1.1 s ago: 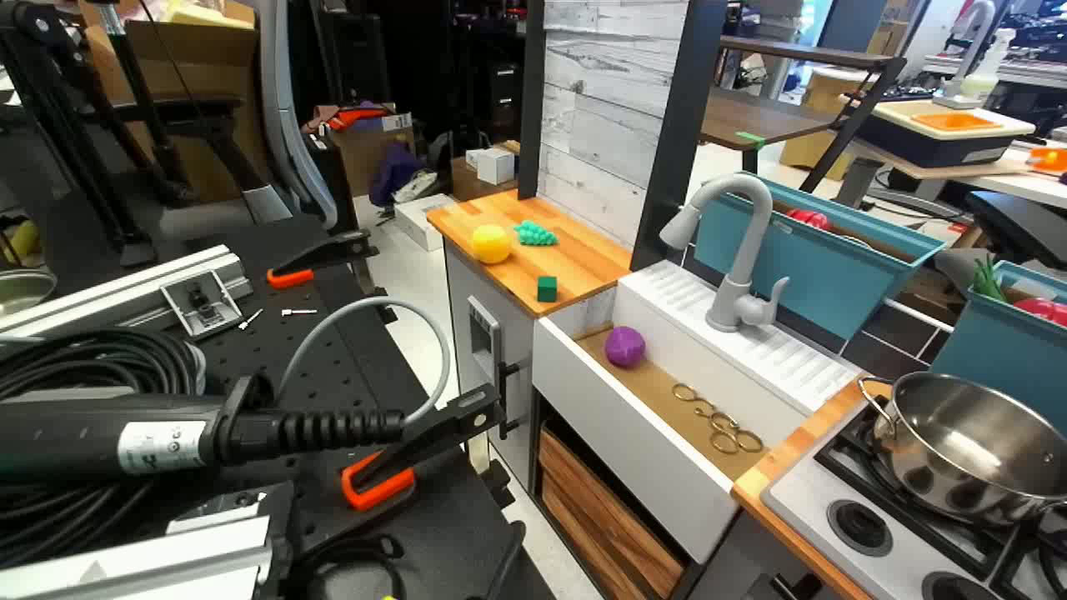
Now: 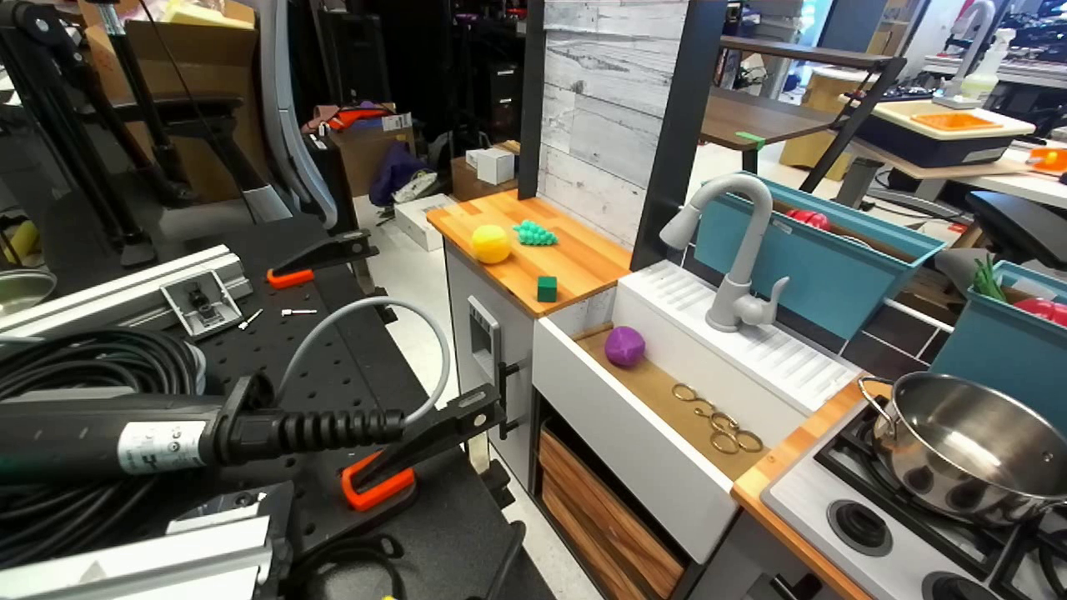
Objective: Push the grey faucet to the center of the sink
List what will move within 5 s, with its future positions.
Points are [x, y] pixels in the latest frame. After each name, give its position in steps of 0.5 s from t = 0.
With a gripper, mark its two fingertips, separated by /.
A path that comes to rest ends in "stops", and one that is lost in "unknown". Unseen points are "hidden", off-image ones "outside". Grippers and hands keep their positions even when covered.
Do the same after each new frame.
gripper: outside outside outside [663, 110]/[603, 78] [678, 216]/[639, 176] [693, 247]/[663, 205] [706, 241]/[690, 217] [705, 242]/[696, 228] [723, 261]/[710, 249] [737, 268]/[720, 257] [727, 250]/[687, 226]

